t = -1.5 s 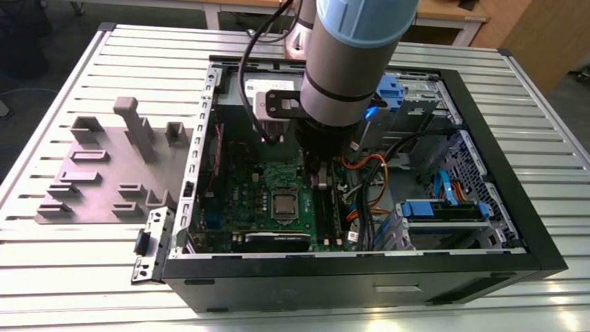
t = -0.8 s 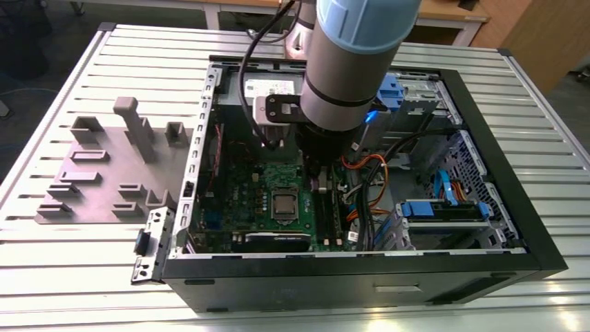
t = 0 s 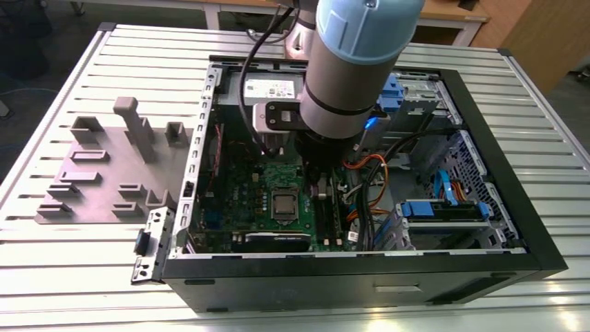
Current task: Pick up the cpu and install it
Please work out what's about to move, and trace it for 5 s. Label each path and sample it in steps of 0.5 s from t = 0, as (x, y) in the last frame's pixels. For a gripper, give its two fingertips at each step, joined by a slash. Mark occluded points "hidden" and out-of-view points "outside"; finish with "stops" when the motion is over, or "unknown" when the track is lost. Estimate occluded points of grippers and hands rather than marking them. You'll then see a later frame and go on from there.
RAM stick: (318, 197) (318, 200) (318, 203) (318, 204) (317, 205) (317, 207) (317, 210) (316, 213) (316, 215) stops
gripper: (311, 191)/(311, 191) (312, 194)/(312, 194) (311, 196)/(311, 196) (311, 196)/(311, 196) (311, 197)/(311, 198) (311, 200)/(311, 200) (310, 202)/(310, 202) (310, 204)/(310, 204) (310, 206)/(310, 207) stops

